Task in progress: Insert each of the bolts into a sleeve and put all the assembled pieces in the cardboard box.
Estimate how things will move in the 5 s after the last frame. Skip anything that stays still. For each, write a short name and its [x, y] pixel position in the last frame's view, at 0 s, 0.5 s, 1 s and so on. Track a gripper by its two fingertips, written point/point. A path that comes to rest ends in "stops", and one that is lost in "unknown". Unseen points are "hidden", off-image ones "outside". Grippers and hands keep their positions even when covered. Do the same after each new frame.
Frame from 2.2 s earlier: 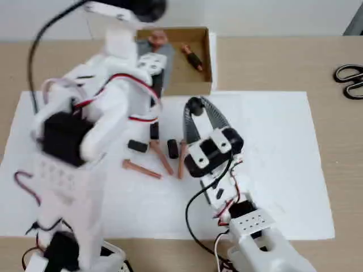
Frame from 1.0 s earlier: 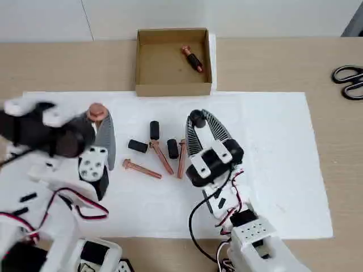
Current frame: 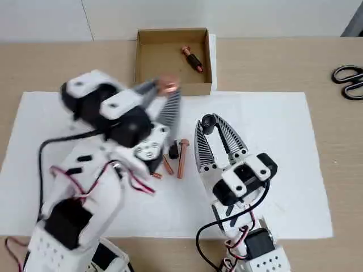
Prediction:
copper bolt: [168, 91] [190, 91] [212, 91] [210, 93] [207, 96] [206, 105] [206, 118] [216, 123] [225, 123] hidden hidden
black sleeve: [208, 124] hidden hidden hidden hidden hidden hidden hidden [226, 128] hidden hidden
left gripper: [158, 83]/[178, 89] [181, 85]/[200, 90] [205, 87]/[222, 92] [203, 89]/[220, 93] [201, 92]/[218, 95] [199, 102]/[215, 106] [198, 114]/[213, 119] [156, 117]/[166, 120] [105, 118]/[111, 119] [87, 123]/[92, 122] [87, 123]/[92, 122]
right gripper: [199, 122]/[215, 115] [199, 122]/[215, 116] [200, 123]/[216, 116] [199, 123]/[215, 116] [198, 122]/[214, 116] [198, 122]/[214, 116] [198, 123]/[214, 117] [208, 125]/[224, 119] [213, 103]/[228, 97] [200, 55]/[213, 49] [181, 45]/[194, 40]

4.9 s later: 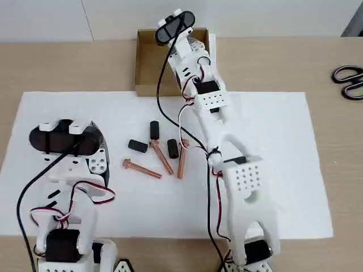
left gripper: [87, 123]/[92, 122] [87, 123]/[92, 122] [87, 123]/[92, 122] [87, 123]/[92, 122] [87, 123]/[92, 122] [88, 125]/[93, 124] [83, 134]/[89, 133] [74, 145]/[80, 144] [73, 152]/[79, 151] stops
right gripper: [181, 44]/[194, 39] [180, 51]/[192, 45] [178, 57]/[193, 51] [177, 61]/[199, 52] [179, 71]/[201, 62] [177, 95]/[199, 89] [172, 123]/[192, 122] [167, 132]/[186, 135] [161, 122]/[180, 124] [148, 125]/[169, 127] [148, 129]/[163, 130]

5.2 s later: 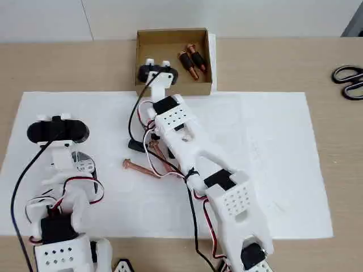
black sleeve: [155, 131] [159, 130] [185, 124] [213, 122] hidden hidden [222, 133] hidden hidden hidden [218, 173]
left gripper: [73, 153]/[79, 152] [73, 153]/[79, 152] [73, 153]/[79, 152] [70, 147]/[75, 147] [102, 141]/[107, 141] [111, 141]/[117, 142] [126, 141]/[133, 141] [122, 130]/[133, 128] [118, 131]/[134, 126] [116, 132]/[135, 126] [113, 134]/[133, 125]
right gripper: [149, 130]/[161, 130] [154, 129]/[166, 130] [179, 121]/[192, 124] [206, 120]/[221, 120] [224, 135]/[240, 133] [218, 129]/[233, 124] [213, 126]/[228, 120] [215, 140]/[229, 134] [215, 160]/[230, 155] [219, 180]/[234, 176] [213, 174]/[227, 173]

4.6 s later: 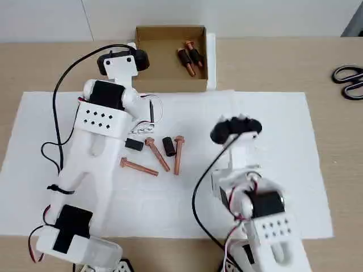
black sleeve: hidden [218, 173] [216, 160] [214, 163] [214, 164] [213, 164] [213, 164] hidden hidden hidden hidden
left gripper: [116, 133]/[135, 126] [112, 134]/[133, 125] [92, 134]/[112, 124] [92, 134]/[112, 124] [92, 134]/[112, 124] [92, 134]/[112, 124] [92, 134]/[112, 124] [92, 134]/[112, 124] [92, 134]/[112, 124] [114, 141]/[134, 131] [126, 150]/[146, 135]
right gripper: [221, 184]/[235, 181] [212, 172]/[225, 171] [209, 158]/[222, 158] [208, 158]/[224, 161] [207, 158]/[223, 164] [206, 160]/[220, 167] [208, 160]/[221, 166] [215, 158]/[228, 161] [221, 157]/[235, 157] [229, 134]/[244, 130] [231, 136]/[245, 131]

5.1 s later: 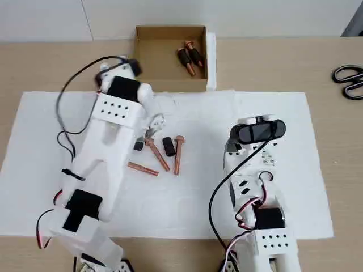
copper bolt: [138, 167] [138, 167] [138, 167] [138, 167] [138, 167] [163, 136] hidden [194, 58] [187, 64] [189, 87] [195, 94]
black sleeve: hidden hidden hidden hidden hidden [214, 139] [218, 129] [215, 123] [207, 131] [203, 135] [200, 138]
left gripper: [127, 152]/[147, 136] [125, 161]/[143, 146] [123, 171]/[138, 155] [125, 178]/[138, 162] [130, 171]/[137, 162] [155, 134]/[162, 129] [168, 94]/[179, 93] [182, 68]/[199, 71] [178, 69]/[196, 70] [181, 89]/[199, 90] [188, 96]/[205, 95]
right gripper: [231, 138]/[245, 133] [231, 139]/[245, 133] [230, 139]/[244, 134] [230, 139]/[244, 134] [230, 139]/[244, 134] [213, 141]/[227, 135] [211, 132]/[226, 126] [208, 124]/[223, 120] [199, 131]/[214, 127] [195, 135]/[210, 130] [192, 137]/[207, 131]

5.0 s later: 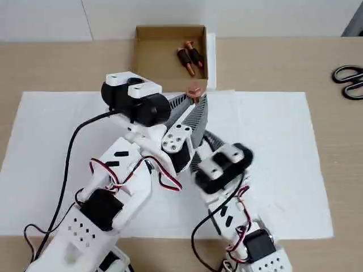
copper bolt: [195, 94] [193, 95] [197, 96] [196, 95] [203, 101] [200, 111] [210, 123] [220, 121] hidden hidden hidden
black sleeve: [200, 138] [208, 130] [207, 130] [207, 127] hidden [207, 128] [210, 128] [220, 126] hidden hidden hidden
left gripper: [188, 96]/[205, 95] [185, 94]/[202, 95] [189, 95]/[206, 97] [189, 94]/[206, 96] [195, 100]/[212, 102] [188, 104]/[208, 108] [169, 100]/[198, 109] [126, 128]/[141, 131] [98, 141]/[104, 141] stops
right gripper: [192, 137]/[207, 131] [200, 130]/[216, 125] [197, 129]/[213, 123] [198, 127]/[214, 120] [199, 127]/[214, 120] [197, 127]/[213, 119] [202, 126]/[218, 119] [211, 125]/[228, 119] [214, 101]/[231, 97] [202, 59]/[216, 54] [181, 41]/[195, 36]

